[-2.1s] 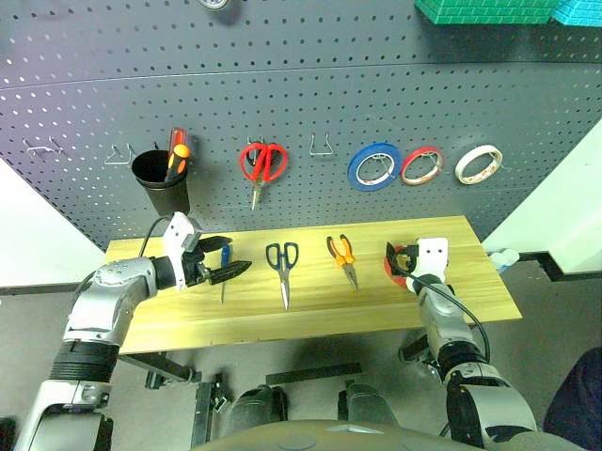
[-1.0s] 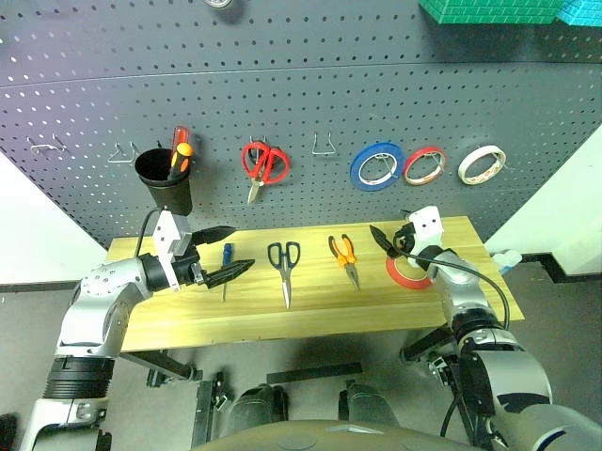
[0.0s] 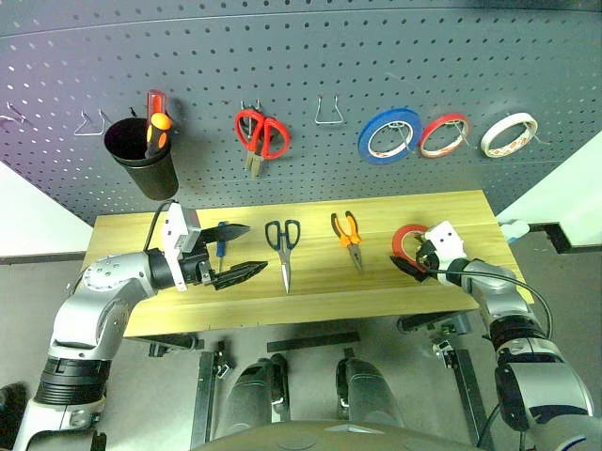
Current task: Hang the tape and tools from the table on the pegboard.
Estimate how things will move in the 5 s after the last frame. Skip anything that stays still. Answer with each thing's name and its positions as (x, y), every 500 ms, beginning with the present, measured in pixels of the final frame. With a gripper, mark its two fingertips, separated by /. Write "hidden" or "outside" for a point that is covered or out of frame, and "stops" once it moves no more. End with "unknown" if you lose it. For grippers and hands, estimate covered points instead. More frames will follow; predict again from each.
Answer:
wide red tape roll: (415, 247) (418, 244) (419, 243) (418, 242) (417, 238) (434, 232) (450, 224) (467, 210) (481, 180) (473, 155) (445, 150)
left gripper: (250, 227)/(268, 262) (254, 230)/(267, 271) (252, 226)/(267, 268) (251, 221)/(268, 264) (249, 220)/(266, 262) (245, 212)/(262, 254) (242, 206)/(260, 247) (240, 203)/(258, 244) (240, 202)/(257, 242) (241, 203)/(259, 243) (240, 207)/(260, 247)
right gripper: (389, 256)/(418, 236) (394, 265)/(420, 245) (394, 266)/(416, 249) (400, 259)/(412, 250) (401, 252)/(411, 244) (413, 239)/(426, 234) (429, 229)/(443, 225) (445, 214)/(460, 211) (458, 185)/(474, 183) (447, 162)/(464, 158) (418, 167)/(440, 159)

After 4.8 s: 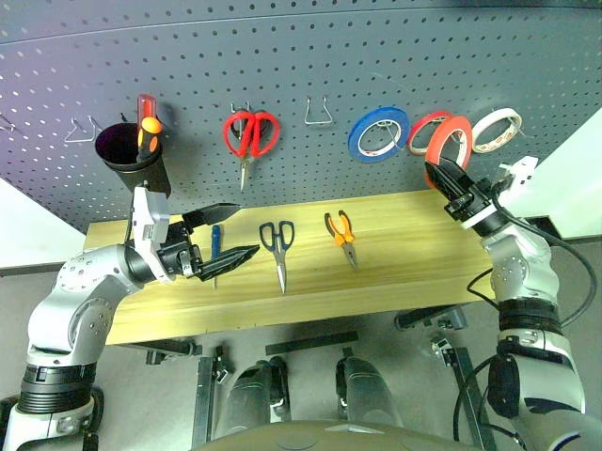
wide red tape roll: (449, 152) (439, 146) (434, 145) (436, 144) (439, 141) (443, 137) (446, 133) (453, 135) (454, 135) stops
left gripper: (241, 206)/(261, 246) (239, 210)/(259, 249) (238, 213)/(258, 252) (228, 220)/(249, 259) (225, 225)/(247, 264) (224, 229)/(247, 269) (222, 233)/(246, 274) (198, 235)/(228, 275) (194, 233)/(225, 273) (198, 231)/(229, 271) (199, 229)/(230, 269)
right gripper: (424, 162)/(441, 157) (408, 176)/(439, 162) (398, 219)/(421, 203) (345, 215)/(371, 205) (332, 219)/(359, 209) (329, 225)/(355, 213) (328, 229)/(353, 217) (333, 233)/(353, 223) (339, 235)/(354, 228) (340, 238)/(354, 232) (342, 239)/(354, 233)

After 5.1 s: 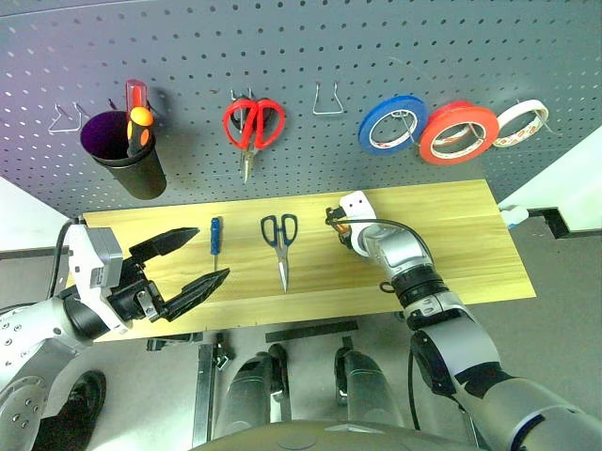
wide red tape roll: (458, 135) (458, 135) (456, 135) (456, 135) (456, 135) (452, 137) (449, 142) (447, 147) (442, 147) stops
orange and black pliers: (346, 230) (342, 231) (354, 247) (356, 244) (354, 219) (349, 173) (344, 120) (329, 85) (336, 58) (338, 59) (334, 75)
left gripper: (199, 229)/(230, 269) (199, 229)/(230, 269) (198, 229)/(227, 268) (196, 225)/(224, 263) (195, 217)/(224, 256) (195, 207)/(223, 245) stops
right gripper: (342, 240)/(354, 233) (339, 241)/(350, 234) (342, 254)/(357, 241) (345, 250)/(362, 241) (343, 225)/(361, 215) (339, 183)/(358, 172) (331, 133)/(354, 119) (315, 92)/(340, 86) (319, 63)/(347, 58) (320, 63)/(351, 59) (316, 77)/(346, 70)

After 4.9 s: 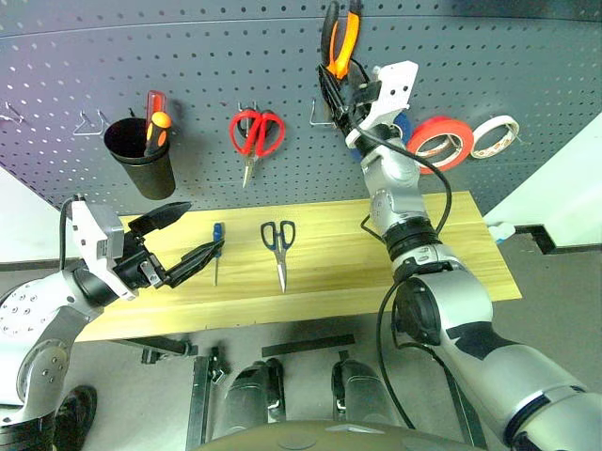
wide red tape roll: (439, 147) (439, 147) (439, 147) (439, 147) (439, 147) (439, 147) (439, 147) (439, 147) (446, 148) (453, 150) (455, 149)
orange and black pliers: (338, 64) (325, 100) (328, 107) (330, 109) (330, 109) (330, 109) (329, 109) (330, 109) (336, 109) (343, 110) (345, 108)
left gripper: (193, 204)/(225, 241) (192, 206)/(225, 243) (193, 208)/(226, 243) (193, 208)/(226, 244) (194, 205)/(226, 243) (196, 204)/(227, 242) (197, 207)/(227, 244) (195, 215)/(226, 245) (211, 225)/(246, 243) (229, 236)/(268, 242) (250, 236)/(290, 240)
right gripper: (319, 65)/(350, 59) (308, 106)/(339, 97) (304, 120)/(349, 111) (306, 115)/(357, 106) (323, 95)/(374, 80) (346, 78)/(396, 58) (372, 157)/(400, 133) (376, 242)/(379, 207) (371, 247)/(371, 210) (366, 247)/(363, 208) (366, 244)/(362, 206)

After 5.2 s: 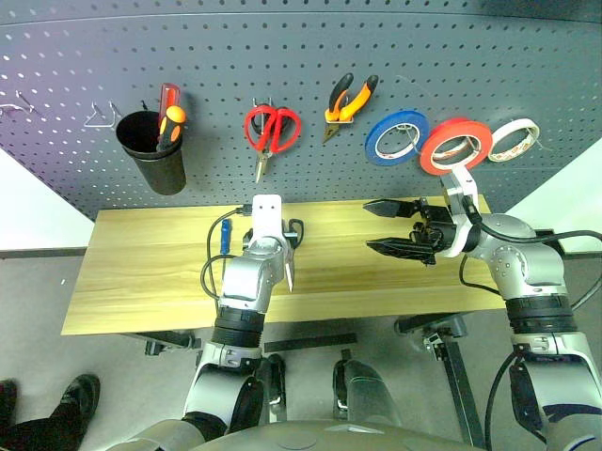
wide red tape roll: (456, 148) (460, 145) (461, 143) stops
blue-handled scissors: (288, 249) (289, 247) (288, 247) (289, 246) (289, 246) (289, 246) (289, 246) (290, 243) (292, 237) (285, 242) (279, 248)
left gripper: (256, 237)/(294, 241) (262, 243)/(296, 246) (270, 245)/(302, 249) (269, 249)/(301, 253) (270, 250)/(301, 254) (272, 251)/(302, 255) (281, 253)/(296, 255) (285, 251)/(294, 253) (286, 246)/(294, 248) (280, 251)/(288, 253) (275, 255)/(283, 256)
right gripper: (366, 242)/(362, 206) (365, 241)/(363, 204) (363, 238)/(362, 203) (363, 242)/(362, 205) (367, 249)/(364, 210) (374, 255)/(369, 215) (376, 257)/(370, 216) stops

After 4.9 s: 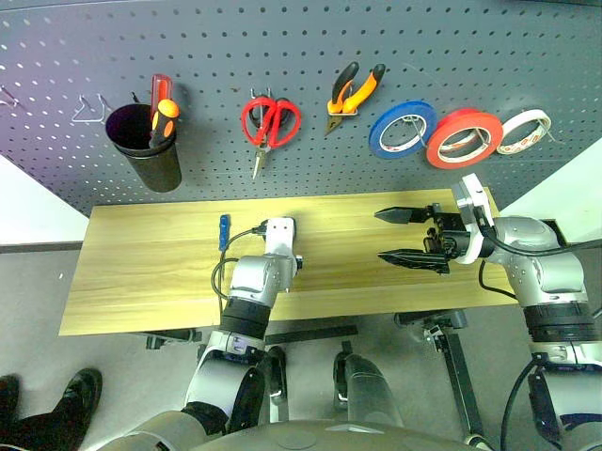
blue-handled scissors: (278, 248) (282, 247) (284, 247) (283, 245) (293, 247) (294, 221) (299, 214) (299, 198) (286, 174) (275, 161) (268, 156)
left gripper: (274, 256)/(282, 256) (279, 254)/(288, 255) (280, 253)/(289, 255) (278, 253)/(287, 255) (286, 252)/(294, 255) (287, 225)/(295, 229) (288, 218)/(297, 224) (285, 200)/(297, 207) (271, 179)/(286, 187) (261, 168)/(278, 176) (254, 163)/(271, 171)
right gripper: (377, 255)/(374, 214) (377, 252)/(373, 212) (377, 251)/(374, 212) (378, 253)/(373, 213) (379, 250)/(375, 211) (392, 245)/(387, 210) (398, 243)/(394, 209) (401, 238)/(398, 203) (401, 234)/(399, 200) (405, 232)/(402, 197) (415, 230)/(410, 192)

